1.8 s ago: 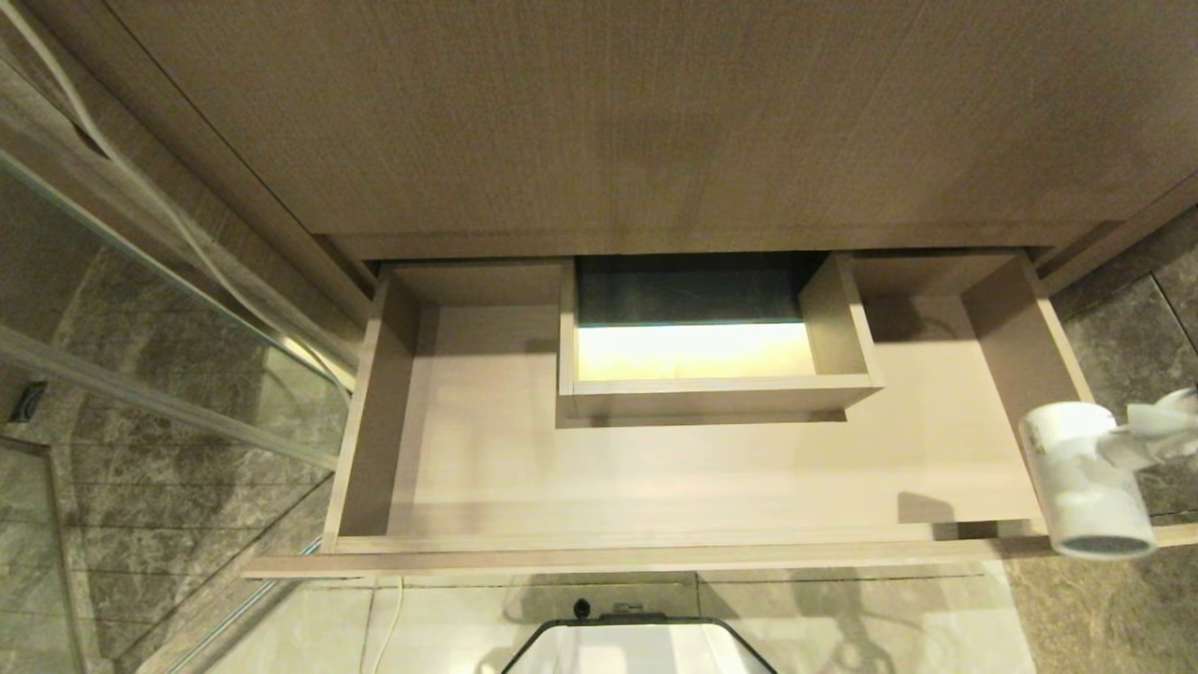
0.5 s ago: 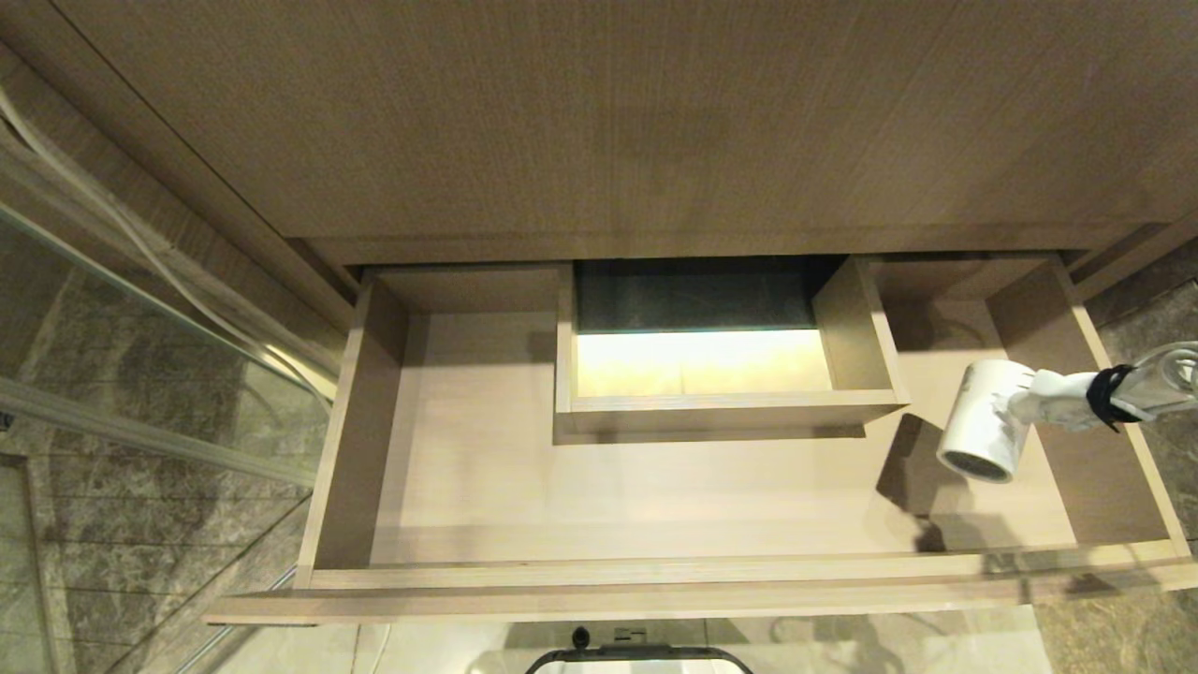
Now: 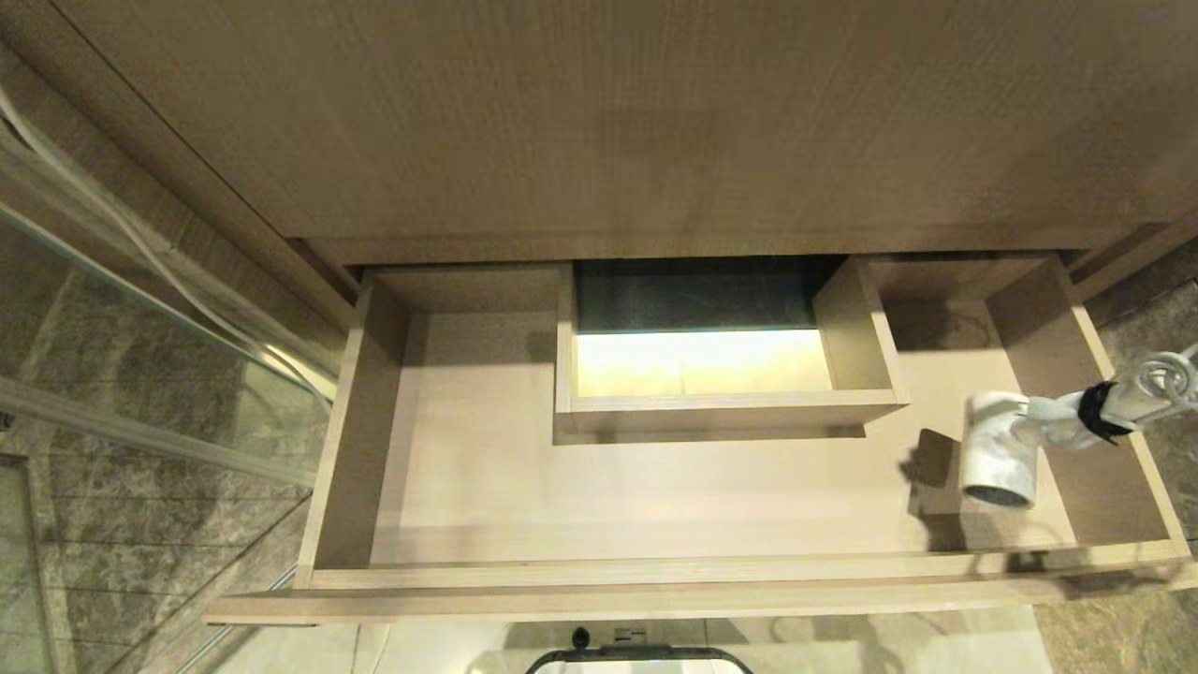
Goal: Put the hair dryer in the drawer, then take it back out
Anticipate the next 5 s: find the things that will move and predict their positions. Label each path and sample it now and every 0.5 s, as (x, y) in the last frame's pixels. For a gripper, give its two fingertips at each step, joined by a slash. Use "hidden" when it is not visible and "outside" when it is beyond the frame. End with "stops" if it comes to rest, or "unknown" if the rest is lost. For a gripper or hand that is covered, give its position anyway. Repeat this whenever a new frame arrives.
white hair dryer: (1060, 429) (1012, 360) (983, 342) (998, 353) (991, 366) (979, 369) (969, 373) stops
robot's right gripper: outside (1139, 247)/(1147, 243) (1036, 242)/(1042, 238) (1055, 276)/(1061, 273) (1050, 320)/(1056, 318) (1021, 346)/(1026, 343) (1005, 368)/(1032, 355) (1003, 356)/(1058, 331) (1117, 342)/(1120, 341) outside outside

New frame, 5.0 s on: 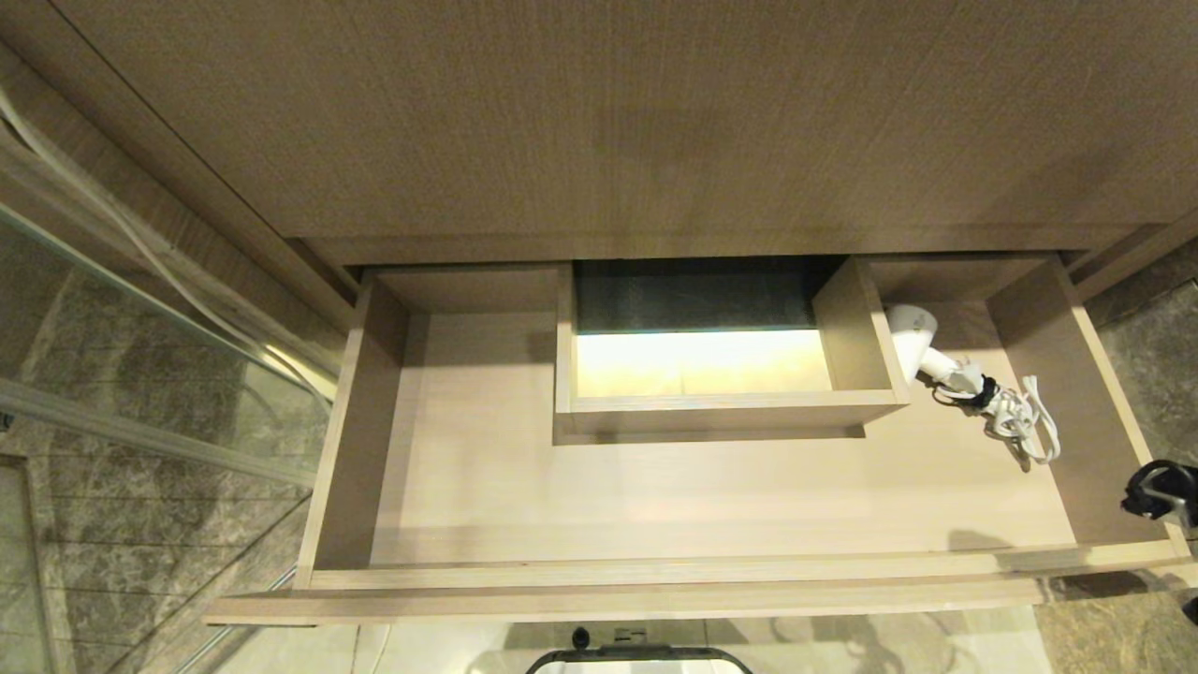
white hair dryer: (962, 376) (962, 376) (951, 354) (936, 300) hidden hidden hidden hidden hidden hidden hidden
light wooden drawer: (724, 434) (724, 434) (721, 404) (716, 344) (706, 253) stops
robot's right gripper: outside (1167, 600)/(1170, 598) (1124, 545)/(1126, 544) (1088, 437)/(1091, 436) (1039, 303)/(1041, 302) (1034, 345)/(1036, 344) (1082, 399)/(1085, 397) (1190, 396)/(1193, 394) (1113, 339)/(1116, 336) (916, 363)/(916, 359) (819, 357)/(818, 354)

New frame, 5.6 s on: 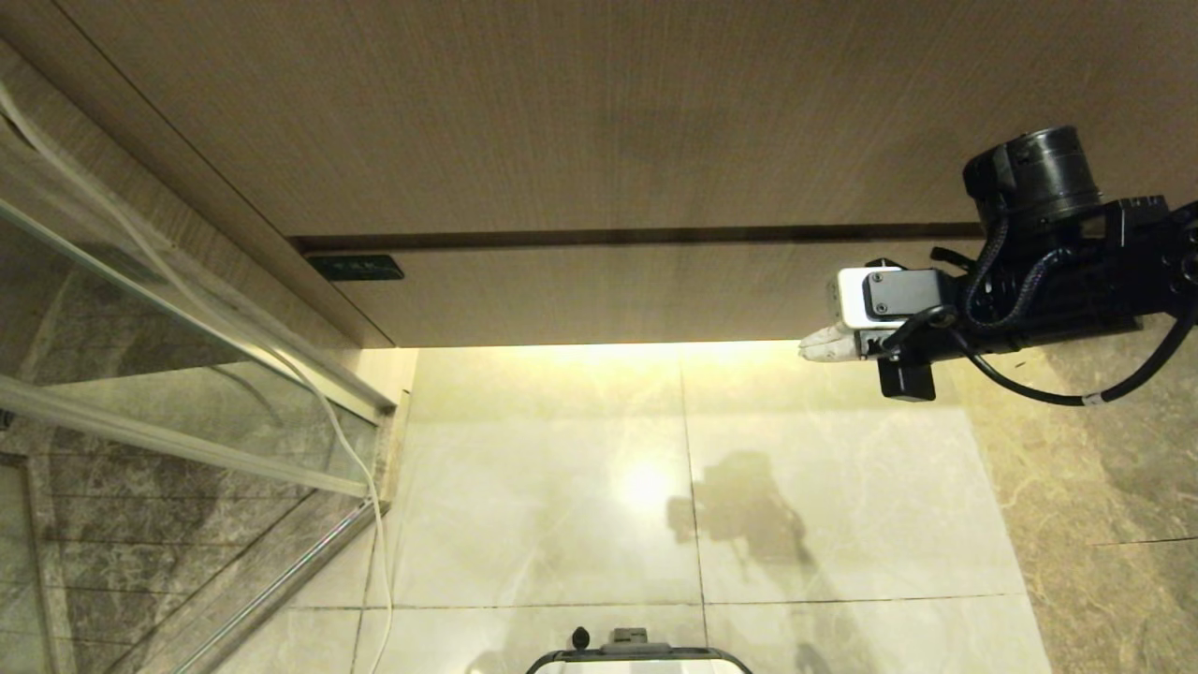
light wooden drawer: (704, 243) (704, 243) (704, 243) (704, 243) (704, 243) (704, 244) (705, 254) (710, 291) (713, 324) stops
robot's right gripper: (796, 339)/(796, 336) (794, 349)/(792, 303) (781, 329)/(792, 256) (758, 309)/(779, 229) (740, 304)/(763, 224) (728, 299)/(753, 224) (757, 348)/(772, 275) (782, 377)/(793, 303) (806, 395)/(815, 315) (867, 425)/(872, 337) (886, 414)/(902, 324)

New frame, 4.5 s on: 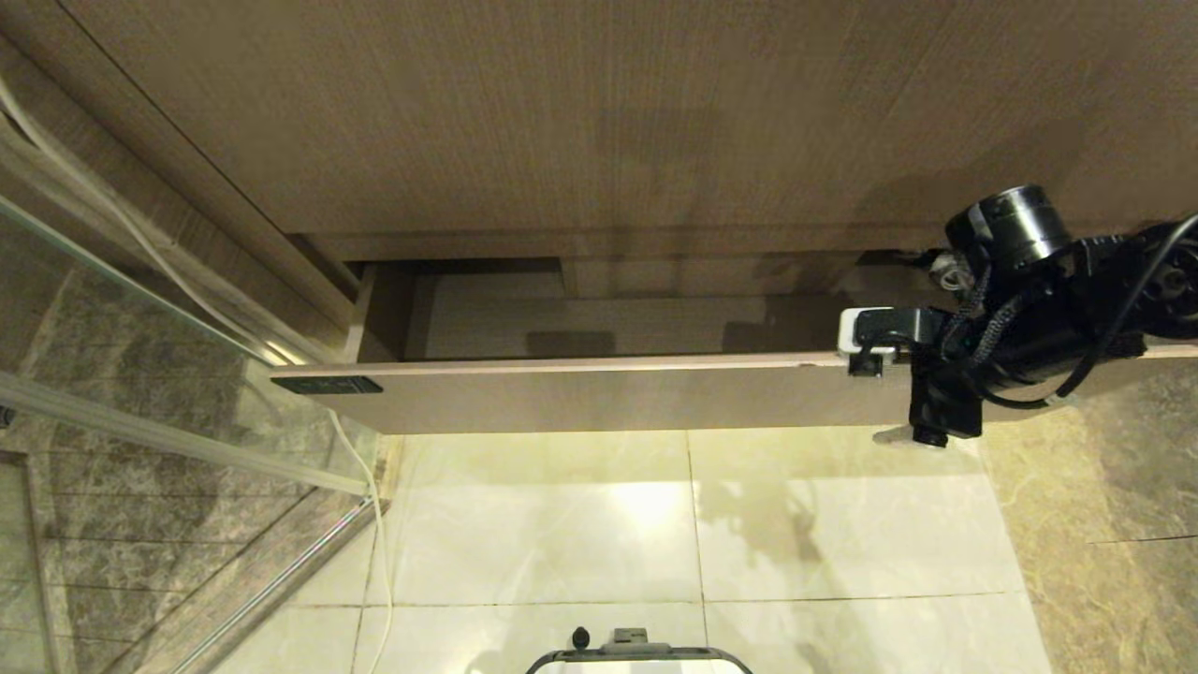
white hair dryer: (906, 234) (914, 249) (923, 267) (933, 288) (941, 312) (947, 334) (952, 350) stops
light wooden drawer: (711, 309) (712, 317) (714, 329) (717, 348) (719, 367) (721, 389) (723, 407) (724, 417) stops
robot's right gripper: (862, 424)/(867, 337) (886, 416)/(901, 326) (929, 370)/(941, 321) (970, 369)/(971, 366) (991, 360)/(992, 359) (958, 334)/(959, 332) (962, 321)/(964, 319) (961, 333)/(966, 322) (941, 359)/(954, 314) (924, 358)/(941, 302) (932, 365)/(949, 303)

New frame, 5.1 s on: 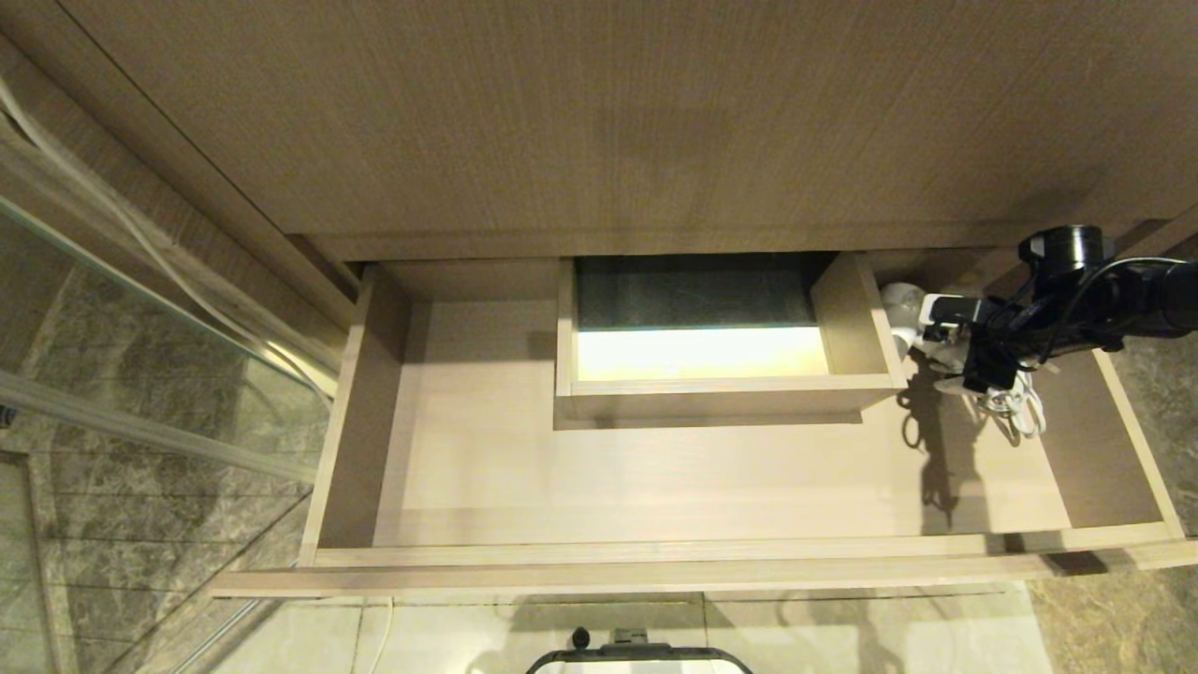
white hair dryer: (955, 356) (955, 356) (955, 356) (954, 358) (953, 362) (955, 372) (959, 374) (967, 361) (977, 343) (994, 331) (1016, 318)
robot's right gripper: (935, 373)/(951, 311) (931, 378)/(947, 315) (906, 375)/(924, 315) (901, 382)/(918, 322) (902, 389)/(921, 331) (908, 376)/(919, 344) (912, 371)/(920, 346) (921, 353)/(928, 333) (931, 333)/(939, 311) (951, 325)/(959, 303) (973, 310)/(981, 286)

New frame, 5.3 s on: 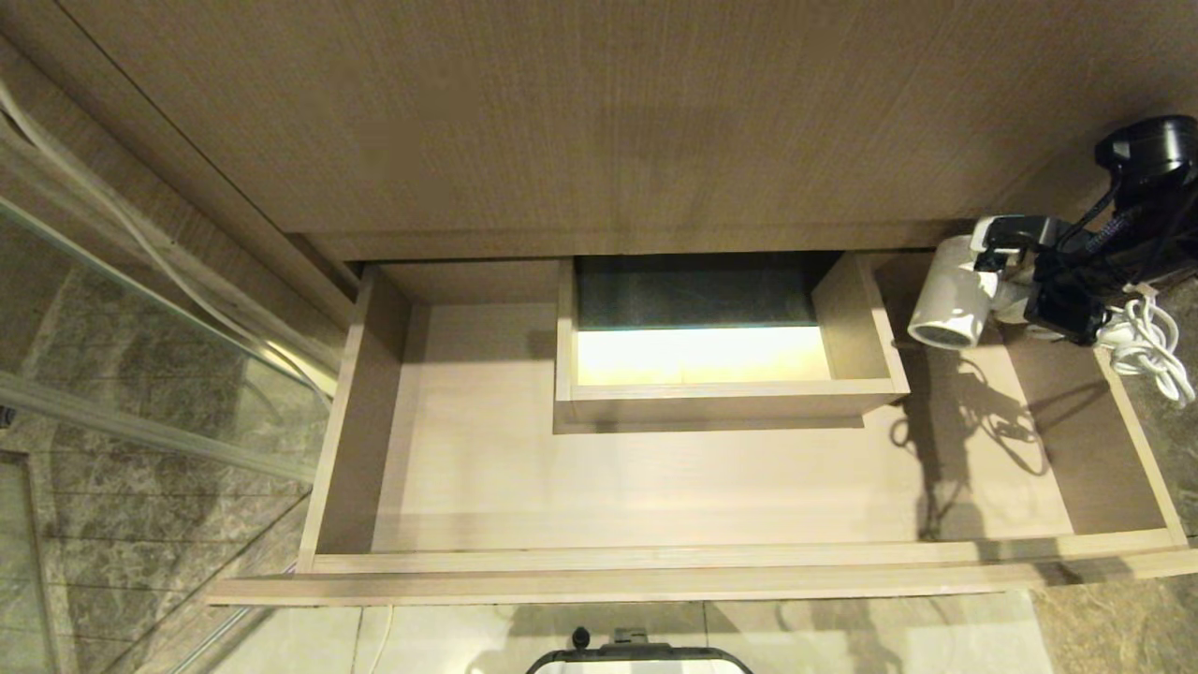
white hair dryer: (1028, 311) (1083, 291) (1147, 270) (1180, 256) (1191, 248) (1196, 240) hidden hidden hidden hidden hidden
light wooden drawer: (724, 423) (724, 423) (724, 423) (724, 423) (724, 423) (724, 423) (723, 425) (720, 431) (717, 439) (713, 447) (714, 463)
robot's right gripper: (990, 301)/(998, 276) (1052, 291)/(1062, 263) (1146, 282)/(1166, 251) outside outside outside outside outside outside outside outside

